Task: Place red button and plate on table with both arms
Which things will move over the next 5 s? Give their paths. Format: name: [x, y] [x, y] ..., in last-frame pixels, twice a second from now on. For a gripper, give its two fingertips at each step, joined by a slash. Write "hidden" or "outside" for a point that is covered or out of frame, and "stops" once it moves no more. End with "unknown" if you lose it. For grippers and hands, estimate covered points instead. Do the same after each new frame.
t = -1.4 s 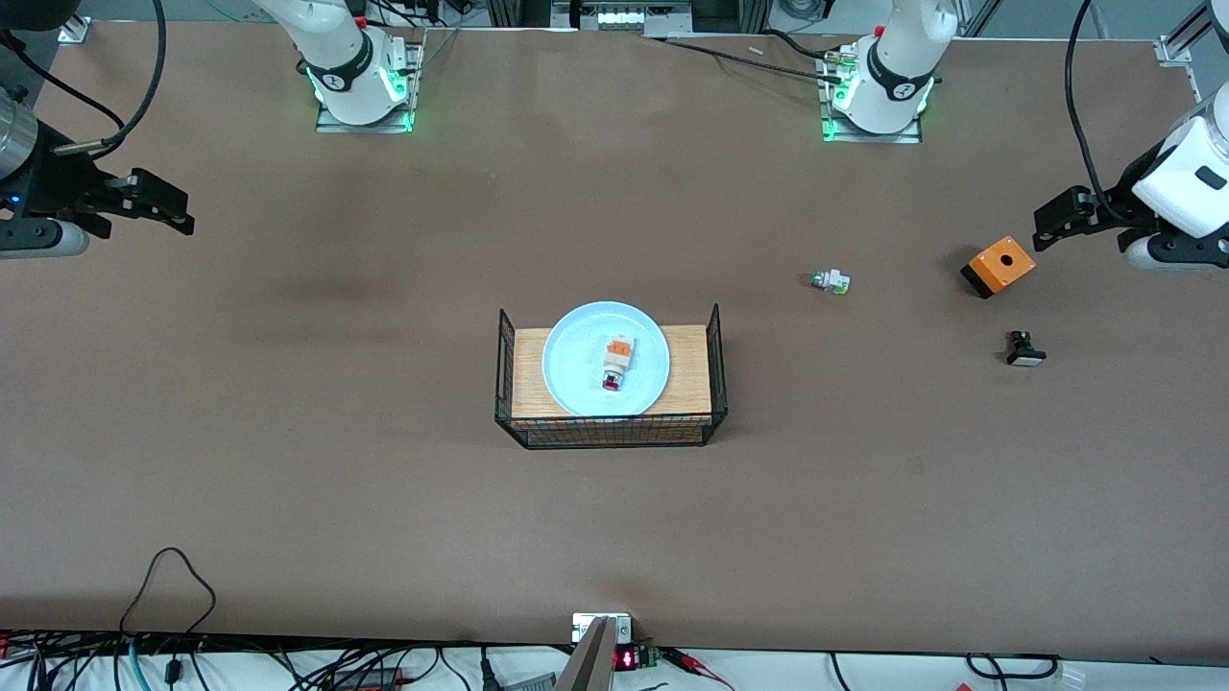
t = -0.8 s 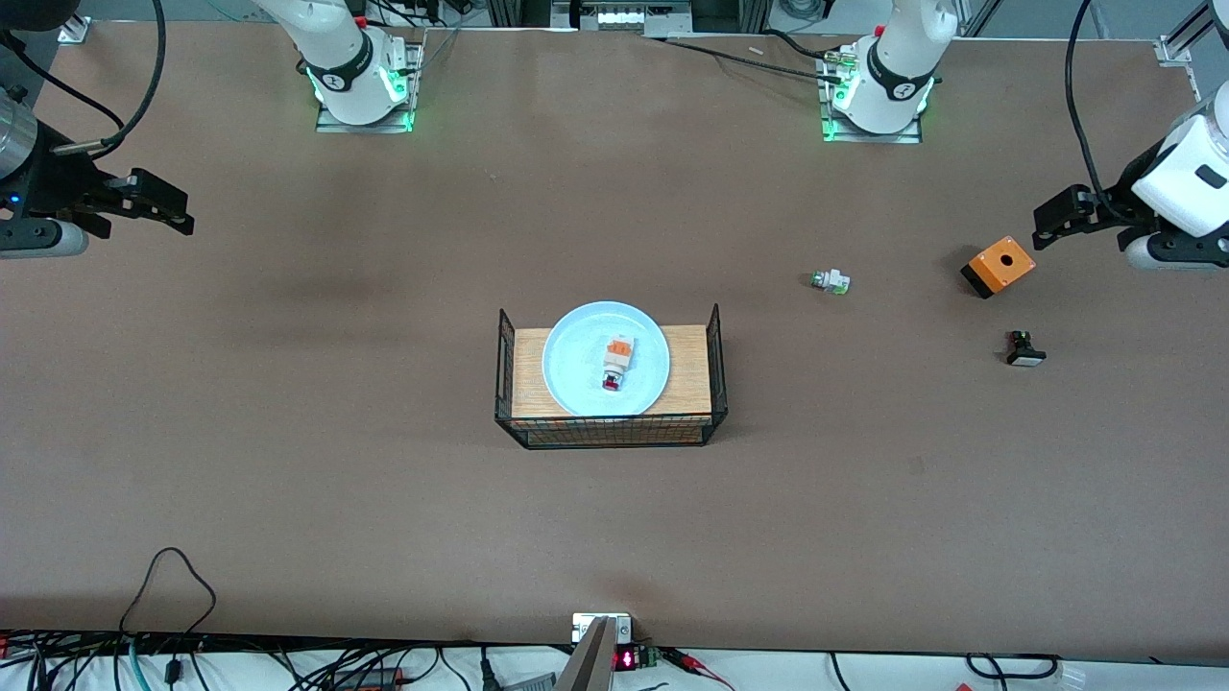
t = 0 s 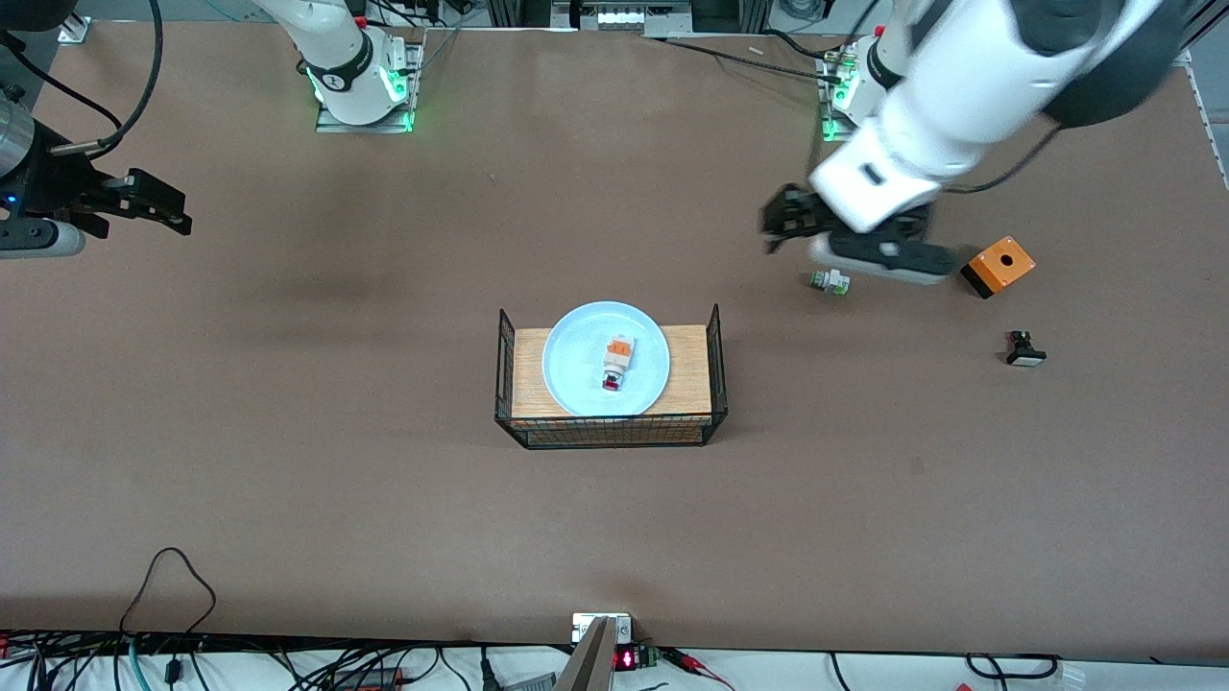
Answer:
red push button with white and orange body: [616, 363] [616, 363] [616, 363] [616, 363] [613, 364] [672, 342] [785, 303] [906, 330] [941, 370] [927, 392] [926, 386]
robot's left gripper: [774, 246]/[844, 260] [632, 316]/[696, 335] [582, 346]/[643, 358] [580, 347]/[637, 358] [596, 355]/[624, 360] [614, 341]/[643, 344] [765, 292]/[799, 288] [943, 334]/[977, 337] [930, 374]/[957, 378] [917, 383]/[940, 389] [907, 380]/[946, 390]
robot's right gripper: [107, 230]/[182, 227] [107, 230]/[181, 227] [103, 230]/[177, 228] [99, 230]/[173, 228] [98, 230]/[172, 228] [96, 236]/[170, 234] [92, 252]/[167, 251] [136, 265]/[209, 264] [245, 290]/[313, 292] [413, 273]/[472, 291] [508, 290]/[544, 331]

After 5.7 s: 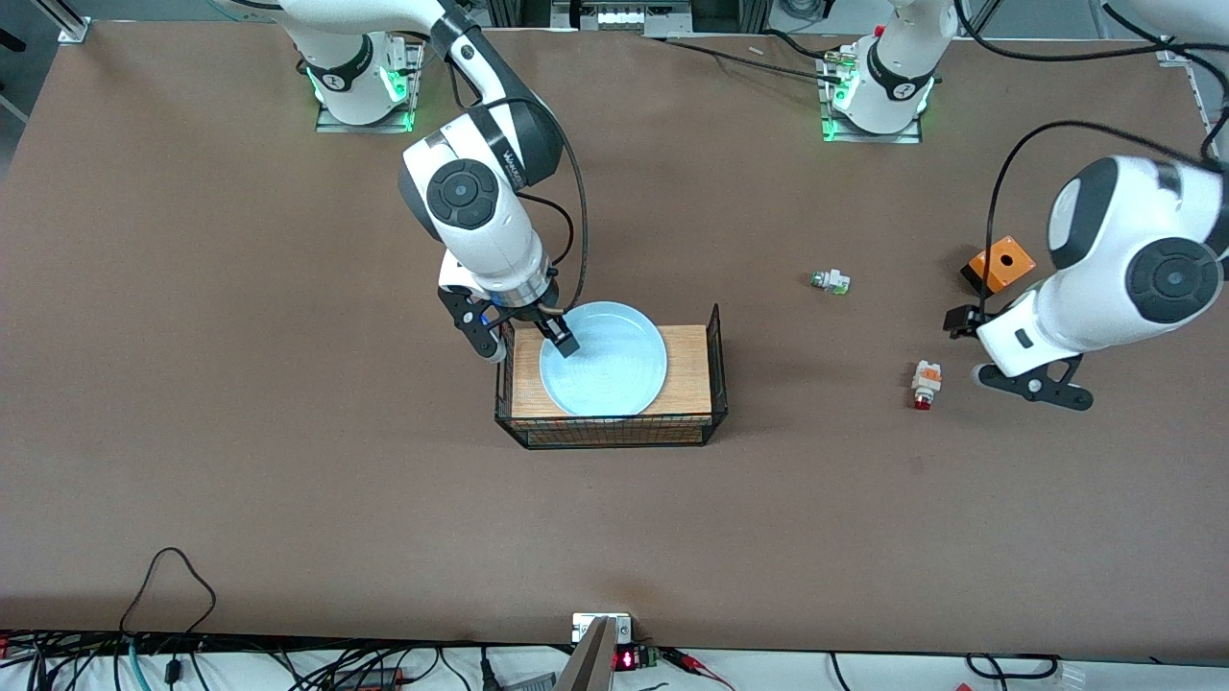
light blue plate: [603, 359] [603, 359] [602, 359] [588, 330] [472, 325] [381, 323] [313, 325] [311, 340] [322, 334] stops
robot's left gripper: [954, 333]/[1017, 350] [994, 297]/[1068, 314] [1002, 279]/[1076, 281] [986, 272]/[1060, 274] stops
robot's right gripper: [538, 308]/[566, 345] [556, 319]/[565, 330] [562, 319]/[563, 320] [542, 277]/[542, 278] [424, 271]/[426, 272] [264, 308]/[266, 308] [241, 319]/[243, 320] [252, 338]/[253, 338] [267, 339]/[269, 338] [256, 341]/[280, 340] [237, 330]/[291, 331]

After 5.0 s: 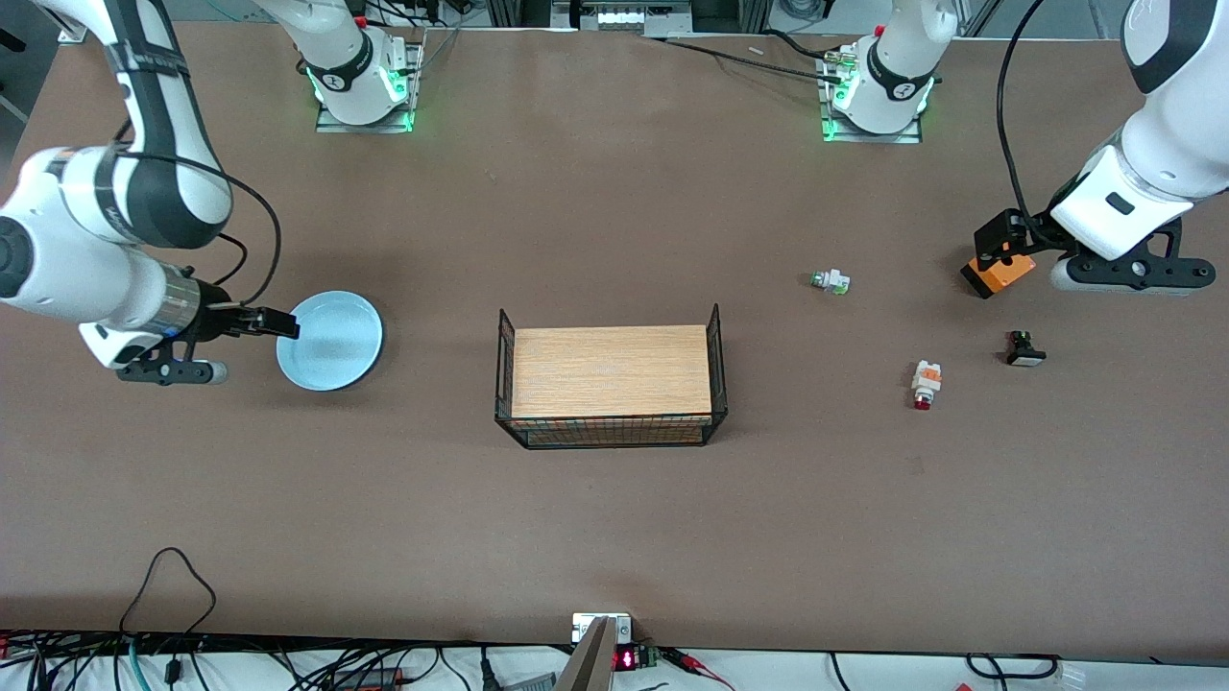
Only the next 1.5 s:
robot's right gripper: [239, 330]/[293, 331] [143, 298]/[212, 298] [67, 280]/[143, 283] [79, 251]/[154, 253]

